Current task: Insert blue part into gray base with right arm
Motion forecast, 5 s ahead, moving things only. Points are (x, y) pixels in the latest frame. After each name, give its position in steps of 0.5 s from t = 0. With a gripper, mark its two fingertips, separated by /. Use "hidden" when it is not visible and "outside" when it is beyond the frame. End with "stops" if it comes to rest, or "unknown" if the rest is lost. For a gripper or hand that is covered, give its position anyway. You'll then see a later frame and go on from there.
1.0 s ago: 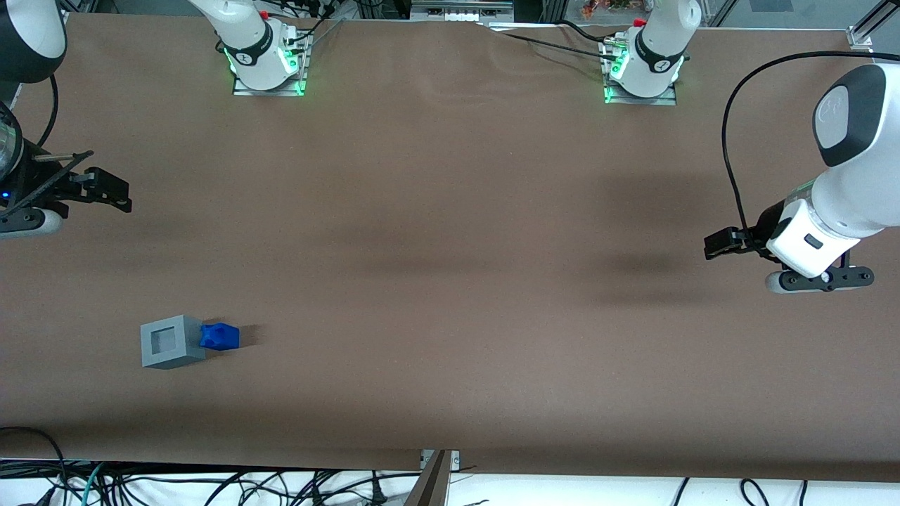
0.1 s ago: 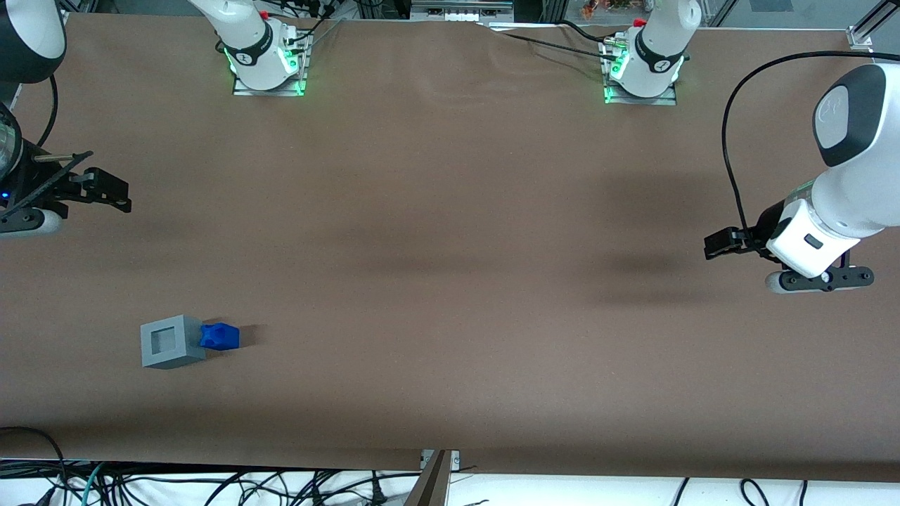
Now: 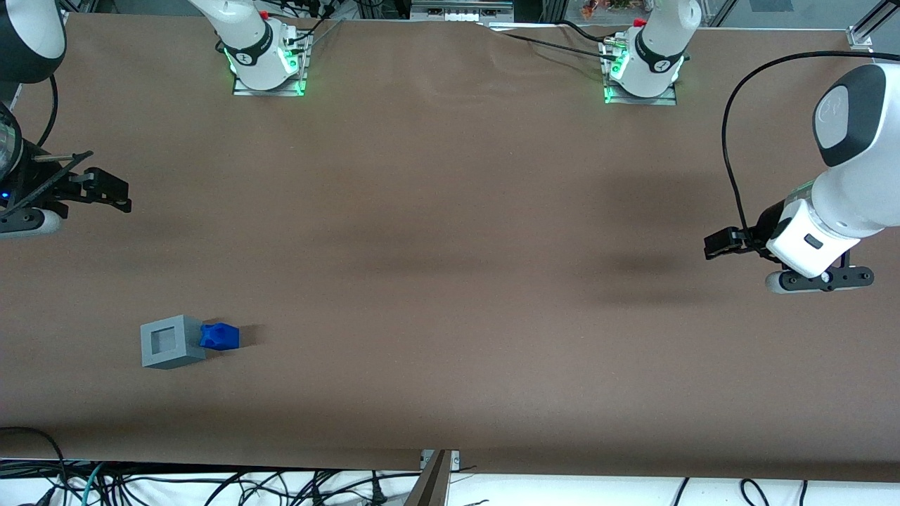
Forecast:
blue part: (219, 336) (219, 336) (219, 336) (219, 336) (219, 336) (219, 336) (219, 336) (219, 336) (219, 336) (224, 337) (192, 334)
left gripper: (131, 207)/(128, 188) (131, 207)/(128, 188) (131, 207)/(128, 188) (136, 216)/(134, 198) (143, 226)/(140, 208) (153, 243)/(151, 225) (191, 297)/(190, 281) (216, 326)/(216, 311) (232, 332)/(232, 317) (237, 335)/(237, 322) (202, 331)/(200, 315)

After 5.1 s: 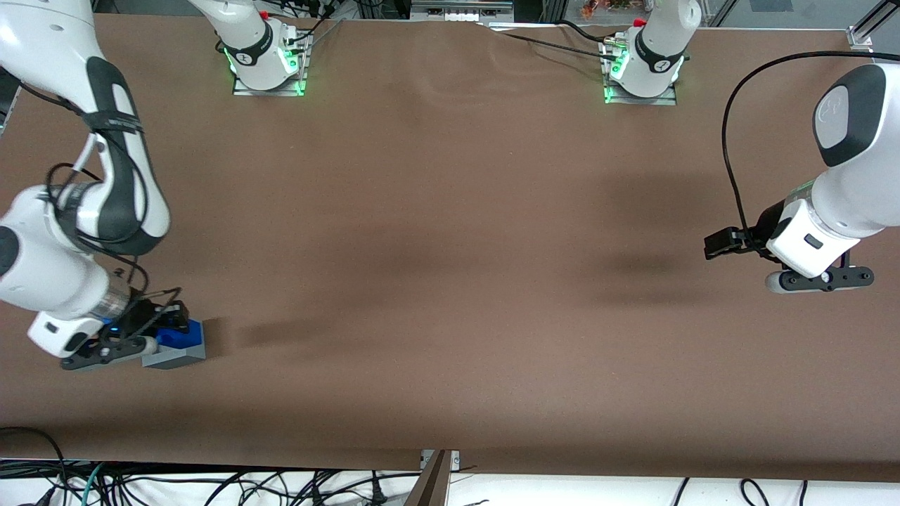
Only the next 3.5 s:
blue part: (179, 333) (149, 334) stops
left gripper: (188, 329)/(186, 312) (156, 329)/(153, 313) (155, 331)/(153, 316) (156, 333)/(153, 318) (160, 335)/(157, 319) (150, 326)/(146, 309) (132, 287)/(124, 271) (131, 246)/(121, 232)

